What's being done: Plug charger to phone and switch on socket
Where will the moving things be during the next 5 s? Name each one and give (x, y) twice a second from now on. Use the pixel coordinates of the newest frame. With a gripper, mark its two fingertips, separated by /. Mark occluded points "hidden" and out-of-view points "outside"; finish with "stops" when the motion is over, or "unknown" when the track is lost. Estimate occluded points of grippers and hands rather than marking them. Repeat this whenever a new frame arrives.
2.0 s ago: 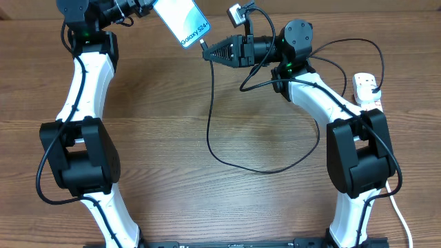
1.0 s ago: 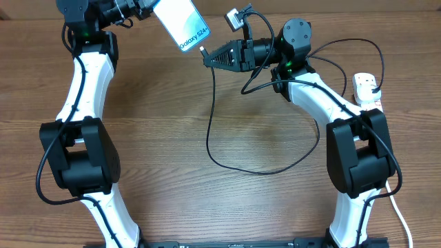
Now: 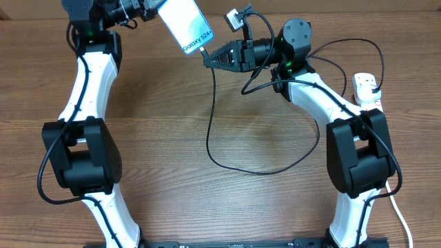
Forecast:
Galaxy smartphone: (185, 22) (184, 23) (183, 23) (184, 23) (186, 23) (186, 21) (186, 20) (189, 21) (193, 22) (198, 23) (190, 20)
black charger cable plug: (205, 52) (205, 53) (205, 53) (205, 53) (205, 53) (205, 52) (205, 51) (207, 50) (209, 48) (211, 46) (212, 46)
robot's right gripper: (205, 60)/(205, 60) (205, 61)/(205, 61) (206, 61)/(206, 61) (206, 61)/(206, 61) (206, 61)/(206, 61) (205, 59)/(205, 59) (206, 58)/(206, 58) (207, 57)/(207, 57) (212, 53)/(212, 53) stops

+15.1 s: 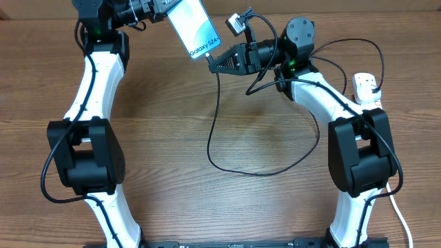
black charger cable plug: (210, 59) (211, 58) (212, 56) (213, 53) (213, 50) stops
robot's right gripper: (211, 66)/(211, 66) (211, 65)/(211, 65) (214, 61)/(214, 61) (215, 58)/(215, 58) (214, 56)/(214, 56) stops

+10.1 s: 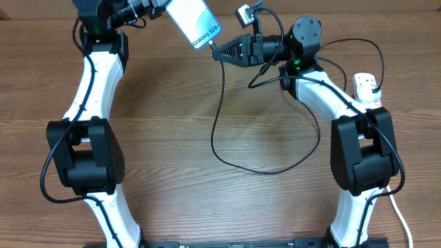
Galaxy smartphone: (192, 18) (194, 18) (195, 19) (197, 20) (205, 26) (200, 31) (198, 47) (215, 81) (226, 101) (227, 107) (227, 106)
black charger cable plug: (213, 45) (215, 46) (215, 48) (216, 48) (223, 56) (217, 64) (212, 80) (222, 116) (229, 134) stops
robot's left gripper: outside outside outside outside outside outside (196, 16)/(196, 15) (220, 63)/(220, 63) (233, 85)/(233, 85) (233, 89)/(233, 89) (237, 90)/(237, 90)
robot's right gripper: (214, 53)/(214, 53) (216, 53)/(216, 53) (216, 54)/(216, 54) (217, 55)/(217, 55) (218, 48)/(215, 54) (236, 39)/(232, 46) (262, 47)/(260, 63) (259, 64)/(261, 74) (258, 70)/(268, 76) (260, 70)/(275, 75) (261, 71)/(278, 75)

